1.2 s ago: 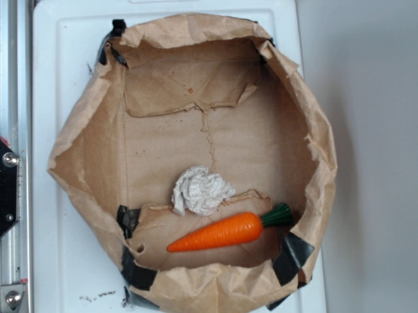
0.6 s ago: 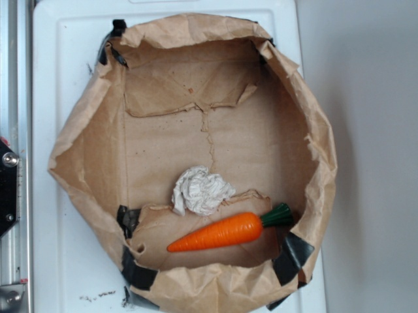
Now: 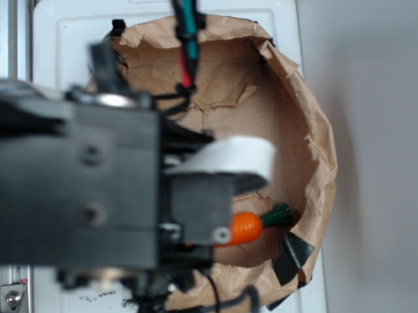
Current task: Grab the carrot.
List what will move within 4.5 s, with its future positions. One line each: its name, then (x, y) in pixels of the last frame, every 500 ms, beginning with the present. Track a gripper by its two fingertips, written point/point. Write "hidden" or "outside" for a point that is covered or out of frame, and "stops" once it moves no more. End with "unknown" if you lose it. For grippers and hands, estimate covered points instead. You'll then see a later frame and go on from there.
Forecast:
black robot gripper: (149, 260)/(149, 168) (202, 216)/(201, 133) (231, 233)/(229, 162) (234, 259)/(232, 193) (236, 259)/(233, 194) (237, 259)/(235, 197) (239, 257)/(235, 201) (239, 254)/(235, 208) (237, 246)/(233, 216) (238, 247)/(234, 209)

